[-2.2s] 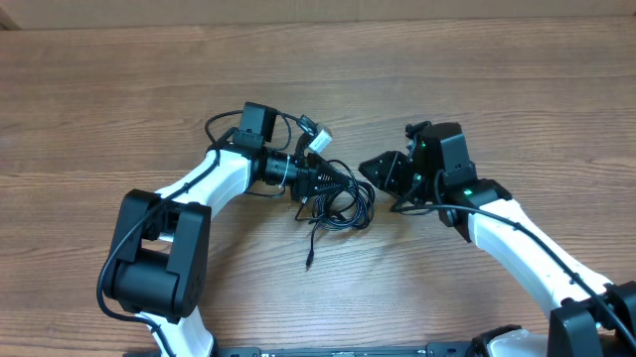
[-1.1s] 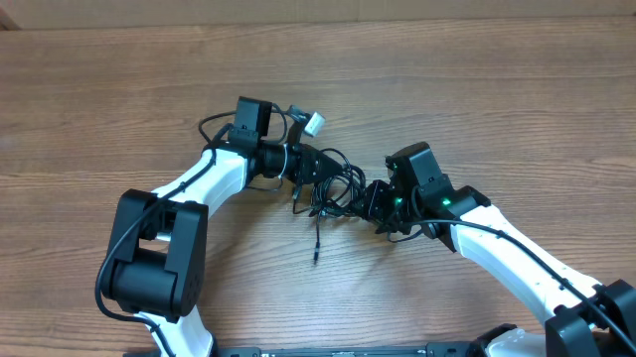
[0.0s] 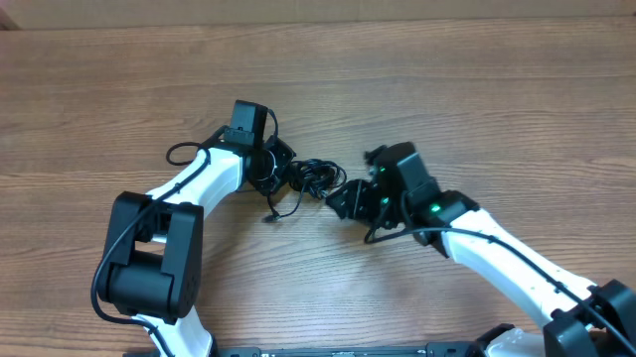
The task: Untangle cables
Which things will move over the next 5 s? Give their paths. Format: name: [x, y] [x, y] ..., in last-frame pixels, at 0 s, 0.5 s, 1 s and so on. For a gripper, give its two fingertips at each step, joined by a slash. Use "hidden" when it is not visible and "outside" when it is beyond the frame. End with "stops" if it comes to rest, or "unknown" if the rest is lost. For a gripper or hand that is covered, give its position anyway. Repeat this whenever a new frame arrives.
black tangled cable bundle: [312, 180] [313, 180] [313, 179] [313, 178] [315, 178] [316, 180] [322, 182] [325, 182] [326, 181] [329, 180] [332, 181]
robot's left gripper: [293, 170]/[294, 170] [292, 173]/[292, 172] [291, 176]/[291, 176] [292, 176]/[292, 176] [295, 175]/[295, 174] [295, 175]/[296, 174] [304, 182]/[308, 177] [306, 180]/[308, 178] [302, 191]/[321, 178] [303, 193]/[324, 181] [310, 192]/[319, 187]
robot's right gripper: [331, 200]/[342, 206] [364, 204]/[365, 205] [356, 206]/[363, 219] [344, 189]/[348, 204] [338, 178]/[341, 191] [343, 189]/[347, 202] [344, 189]/[347, 202] [356, 195]/[360, 209] [362, 211]/[368, 226] [359, 209]/[366, 224] [354, 207]/[361, 222]

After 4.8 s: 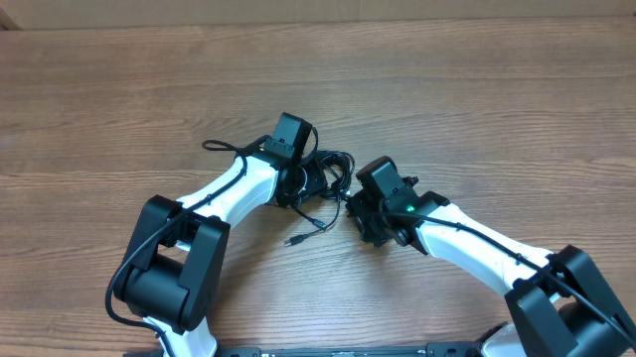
black tangled cable bundle: [331, 179] [333, 184] [333, 185] [334, 185] [335, 186] [334, 186] [314, 153] [310, 162] [323, 203] [345, 243] [357, 265]
robot's left gripper: [310, 193]/[322, 186] [311, 190]/[313, 189] [311, 189]/[313, 188] [314, 189]/[314, 189] [315, 190]/[316, 190] [312, 188]/[312, 188] [303, 146]/[303, 146] [302, 152]/[302, 152] [311, 200]/[311, 200] [334, 233]/[334, 234] [347, 253]/[347, 253]
robot's right gripper: [352, 207]/[359, 222] [348, 193]/[355, 208] [344, 205]/[351, 220] [345, 208]/[348, 216] [342, 212]/[345, 218] [342, 214]/[342, 214] [349, 211]/[349, 211] [356, 196]/[356, 196] [362, 166]/[373, 168] [369, 180]/[382, 184] [367, 210]/[381, 220]

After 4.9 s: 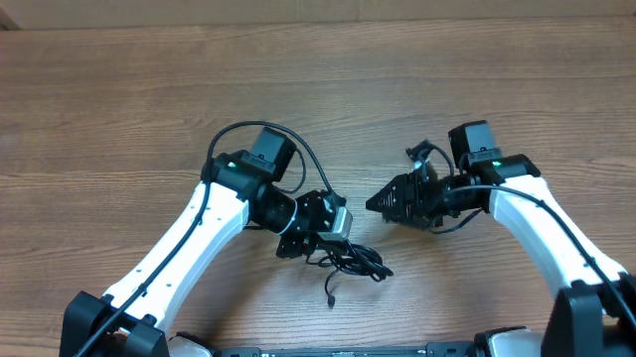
black tangled cable bundle: [356, 263] [361, 276] [360, 280] [360, 283] [360, 283] [360, 284] [361, 281] [362, 269] [360, 272] [358, 275] [360, 278]
robot's left gripper: [345, 250]/[345, 251] [353, 263]/[353, 264] [354, 271]/[354, 271] [354, 271]/[354, 271] [354, 271]/[354, 271] [354, 271]/[354, 271] [355, 267]/[355, 267] [354, 234]/[354, 234] [349, 238]/[349, 239] [350, 257]/[350, 257] [355, 272]/[354, 273]
robot's right gripper: [369, 208]/[383, 218] [349, 219]/[362, 231] [339, 240]/[357, 252] [345, 238]/[360, 247] [343, 241]/[358, 251] [338, 248]/[350, 256] [346, 228]/[346, 228] [358, 186]/[358, 186] [371, 183]/[376, 187] [358, 217]/[375, 230] [342, 237]/[358, 250]

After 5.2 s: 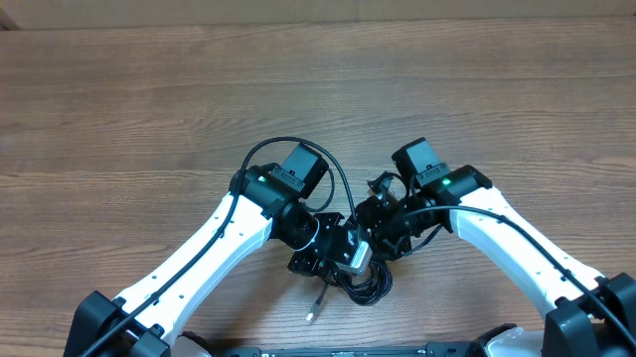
black tangled cable bundle: [361, 280] [360, 275] [359, 275] [358, 276] [362, 274] [367, 267] [366, 264] [366, 263] [357, 242] [335, 192] [325, 180]
robot's left gripper: [355, 272]/[354, 273] [355, 247]/[354, 249] [318, 179]/[325, 196] [312, 174]/[322, 192] [310, 168]/[320, 182] [261, 152]/[279, 157] [231, 159]/[256, 158] [227, 160]/[255, 158] [226, 160]/[255, 158] [223, 160]/[254, 157] [253, 164]/[271, 163]
robot's right gripper: [338, 243]/[354, 255] [370, 226]/[387, 238] [354, 260]/[373, 265] [344, 282]/[365, 279] [356, 271]/[356, 271] [327, 220]/[327, 220] [349, 253]/[368, 253] [347, 270]/[359, 266] [350, 255]/[350, 255] [324, 189]/[324, 189] [320, 171]/[320, 171]

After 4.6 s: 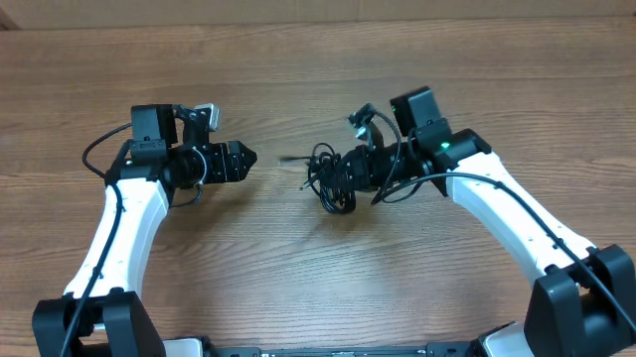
black tangled cable bundle: [331, 181] [323, 179] [312, 198] [309, 224] [313, 246] [314, 250] [313, 251] [312, 249] [310, 246] [317, 220] [323, 194]
robot's left gripper: [224, 160]/[254, 156] [260, 163]/[276, 162] [278, 161]/[289, 162] [279, 160]/[290, 160] [278, 159]/[290, 160] [280, 167]/[289, 166] [286, 193]/[301, 192] [292, 230]/[312, 231] [302, 225]/[303, 225] [307, 194]/[307, 194] [305, 156]/[313, 158]
robot's right gripper: [325, 181]/[325, 181] [318, 171]/[318, 171] [305, 192]/[305, 192] [309, 233]/[309, 233] [313, 246]/[322, 241] [323, 236]/[343, 230] [344, 229]/[366, 226] [343, 229]/[366, 225] [341, 227]/[364, 223] [335, 218]/[357, 214] [344, 182]/[364, 184]

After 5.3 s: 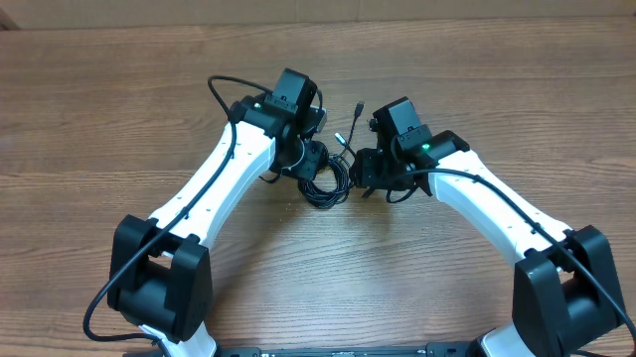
black tangled cable bundle: [327, 178] [328, 178] [328, 178] [328, 179] [326, 181] [324, 181] [324, 181] [323, 181] [317, 179] [306, 177] [306, 176]
robot's left gripper: [300, 168]/[309, 170] [309, 163]/[316, 164] [304, 164]/[313, 166] [305, 169]/[313, 171] [304, 173]/[305, 173] [308, 172]/[308, 172] [308, 171]/[308, 171] [307, 171]/[307, 171] [302, 170]/[302, 170] [283, 167]/[284, 167] [296, 166]/[296, 166]
robot's right gripper: [355, 173]/[376, 177] [363, 162]/[381, 166] [361, 165]/[377, 170] [362, 162]/[379, 168] [361, 162]/[375, 170] [357, 167]/[369, 174] [353, 175]/[361, 179] [352, 168]/[352, 168] [345, 173]/[345, 173] [358, 203]/[360, 204] [361, 199]/[363, 200]

